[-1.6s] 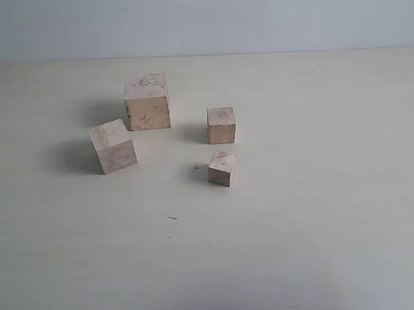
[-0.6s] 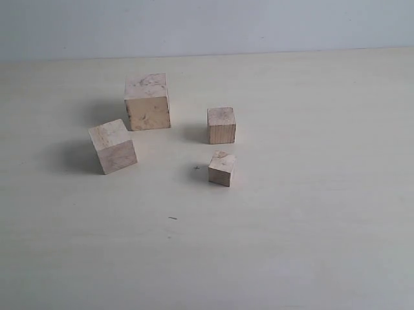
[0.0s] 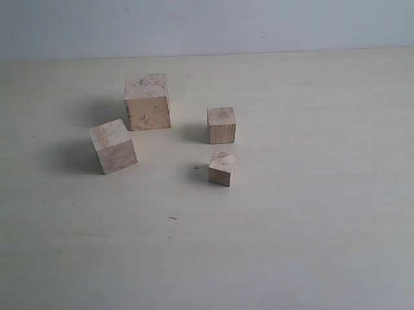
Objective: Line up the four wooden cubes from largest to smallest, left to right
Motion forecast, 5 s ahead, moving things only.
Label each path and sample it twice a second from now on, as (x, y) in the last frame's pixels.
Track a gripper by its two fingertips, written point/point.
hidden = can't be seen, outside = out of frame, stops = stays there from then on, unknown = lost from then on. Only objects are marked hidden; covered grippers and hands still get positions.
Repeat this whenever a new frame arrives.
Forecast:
largest wooden cube: (148, 101) (148, 101) (148, 101) (148, 101) (148, 101) (148, 101) (148, 101) (148, 101) (149, 101) (107, 121) (64, 140)
robot's right gripper: outside (326, 49)/(326, 49) (286, 26)/(286, 26) (160, 66)/(163, 66) (125, 78)/(134, 76) (92, 85)/(152, 71) (112, 76)/(169, 73) (124, 83)/(176, 78) (127, 94)/(170, 92) (96, 62)/(142, 50) (2, 114)/(38, 85)

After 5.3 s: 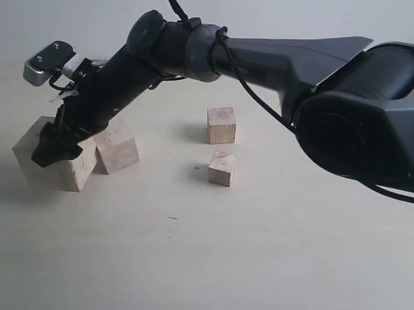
largest wooden cube: (56, 154) (91, 160) (99, 167) (105, 162) (109, 158) (113, 157) stops
second-largest wooden cube: (115, 146) (135, 138) (138, 136) (140, 133) (139, 131) (139, 130) (139, 130) (139, 130) (139, 130) (139, 130) (146, 128)
robot's right gripper: (33, 158)/(61, 127) (76, 165)/(101, 135) (99, 182)/(107, 147) (98, 173)/(106, 136) (105, 172)/(112, 135) (104, 166)/(112, 127) (92, 142)/(106, 100) (113, 74)/(153, 62) (120, 94)/(162, 96) (122, 110)/(163, 113) (135, 125)/(176, 126)

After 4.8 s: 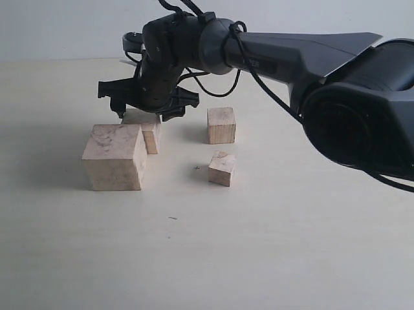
second-largest wooden cube: (141, 131) (156, 123) (171, 115) (179, 123) (182, 150) (173, 159) (163, 162) (159, 161) (157, 160) (157, 160) (153, 162)
robot's right gripper: (124, 115)/(165, 119) (154, 131)/(189, 129) (170, 123)/(200, 104) (163, 128)/(187, 108) (176, 172)/(180, 144) (169, 179)/(174, 152) (157, 183)/(157, 153) (150, 177)/(152, 147) (147, 180)/(156, 145) (180, 138)/(191, 114) (192, 162)/(201, 143)

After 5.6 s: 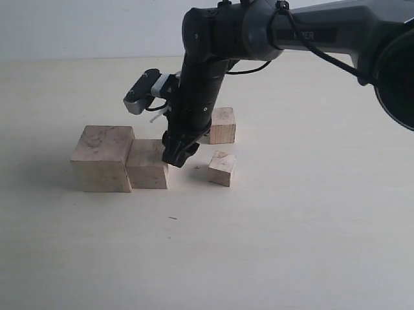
second-smallest wooden cube: (221, 125) (221, 125) (221, 125) (223, 133) (225, 132) (222, 134) (206, 134) (197, 144) (194, 155) (186, 161) (179, 162)
robot's right gripper: (174, 166)/(185, 147) (193, 127)/(209, 108) (212, 123)/(249, 106) (199, 129)/(236, 118) (204, 134)/(232, 112) (202, 137)/(226, 121) (200, 141)/(218, 125) (197, 158)/(208, 139) (204, 171)/(202, 149) (193, 176)/(192, 154) (186, 176)/(186, 153)

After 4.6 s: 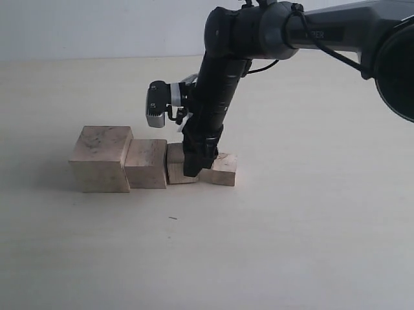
robot's right gripper: (189, 177)/(189, 155) (186, 176)/(186, 153) (184, 175)/(186, 153) (185, 183)/(188, 155) (183, 166)/(190, 137) (198, 143)/(207, 117) (205, 150)/(215, 124) (199, 155)/(209, 130) (212, 124)/(226, 97) (230, 143)/(241, 115) (221, 165)/(229, 137)

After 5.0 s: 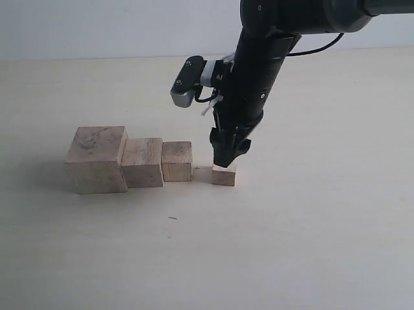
smallest wooden cube: (224, 169) (224, 169) (224, 169) (224, 169) (224, 169) (224, 169) (223, 166) (208, 161) (205, 163) stops
robot's right gripper: (221, 165)/(229, 137) (220, 161)/(227, 132) (220, 171)/(227, 144) (219, 174)/(226, 146) (219, 174)/(226, 146) (225, 185)/(231, 157) (224, 179)/(228, 157) (209, 172)/(208, 149) (208, 178)/(207, 156) (206, 178)/(207, 156) (204, 177)/(205, 155)

